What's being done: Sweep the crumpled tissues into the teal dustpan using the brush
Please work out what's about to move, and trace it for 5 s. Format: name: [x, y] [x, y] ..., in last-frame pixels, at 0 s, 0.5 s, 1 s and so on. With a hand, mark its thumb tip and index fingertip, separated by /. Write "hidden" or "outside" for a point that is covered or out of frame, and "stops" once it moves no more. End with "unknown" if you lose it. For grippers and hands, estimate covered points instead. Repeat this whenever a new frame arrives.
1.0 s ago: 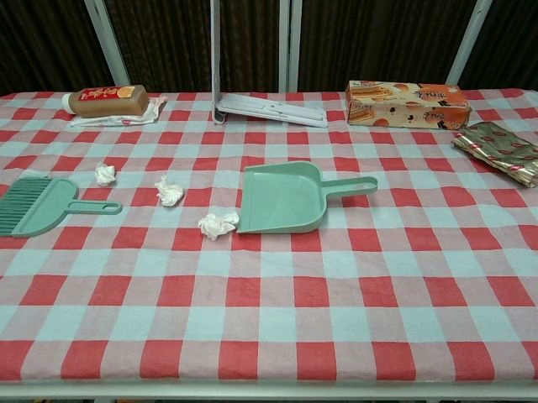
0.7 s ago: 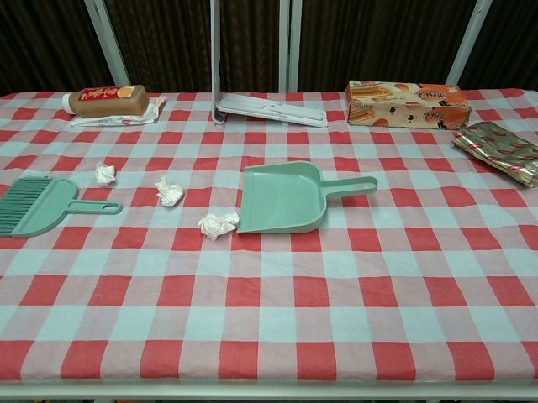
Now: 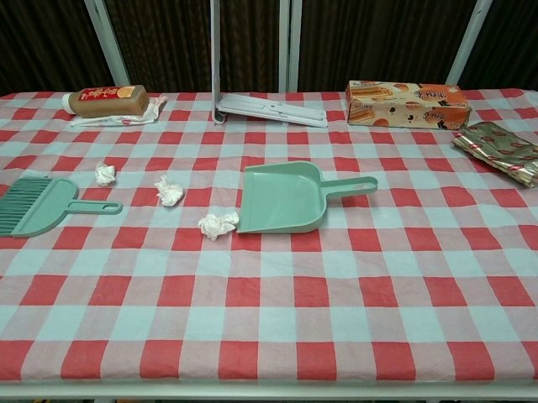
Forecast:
teal hand brush: [47, 207] [47, 207] [47, 207] [47, 207] [47, 207] [48, 207] [46, 198] [32, 171] [25, 156] [27, 155] [28, 151]
left robot hand: outside outside [71, 190]/[96, 159] [87, 210]/[106, 187] [90, 219]/[106, 198] [94, 215]/[106, 198] [90, 198]/[99, 181] [66, 164]/[73, 144] [55, 145]/[61, 123] [58, 144]/[63, 122] [60, 140]/[65, 118]
right robot hand: outside outside outside outside outside outside outside [406, 190]/[367, 153] [384, 192]/[353, 162] [357, 197]/[334, 174] [349, 192]/[332, 171]

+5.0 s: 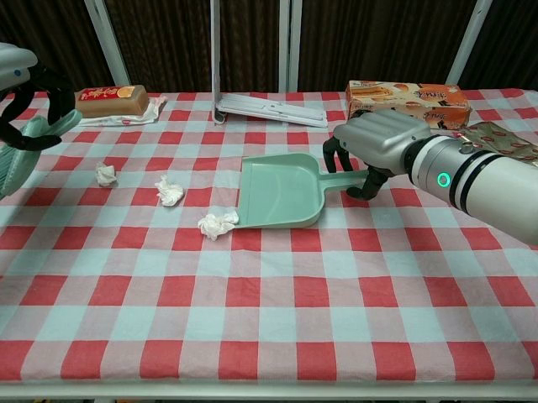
teal hand brush: [29, 151] [55, 144] [114, 159] [162, 176] [203, 179] [226, 168] [201, 172] [241, 174] [266, 166] [211, 133] [109, 153]
teal dustpan: [288, 191] [301, 195] [294, 211] [274, 206] [265, 202] [263, 205] [265, 207] [253, 207] [256, 204] [271, 195] [292, 198]
crumpled white tissue: [105, 175] [105, 175] [114, 177] [161, 191] [203, 204] [218, 211] [211, 210] [237, 207] [266, 201] [257, 194] [279, 196]
crumpled white tissue: [169, 191] [169, 191] [170, 192] [176, 194] [221, 201] [242, 211] [244, 212] [256, 216] [276, 213] [283, 207] [305, 208]
crumpled white tissue: [218, 225] [218, 225] [217, 225] [217, 225] [207, 225] [234, 229] [234, 231] [245, 231] [263, 223] [266, 216] [287, 216]
left robot hand: [60, 140]/[65, 118] [87, 127]/[92, 107] [139, 137]/[139, 123] [185, 152]/[186, 139] [225, 149]/[224, 137] [246, 128]/[244, 116] [221, 136]/[218, 125] [263, 135]/[256, 125] [283, 114]/[277, 103] [224, 87]/[221, 76] [138, 133]/[137, 117]
right robot hand: [348, 191]/[332, 171] [361, 191]/[343, 172] [354, 207]/[335, 189] [332, 202]/[315, 184] [324, 202]/[308, 183] [322, 202]/[306, 184] [324, 204]/[308, 185] [313, 203]/[297, 184] [315, 201]/[299, 181] [330, 194]/[315, 174] [360, 207]/[319, 141]

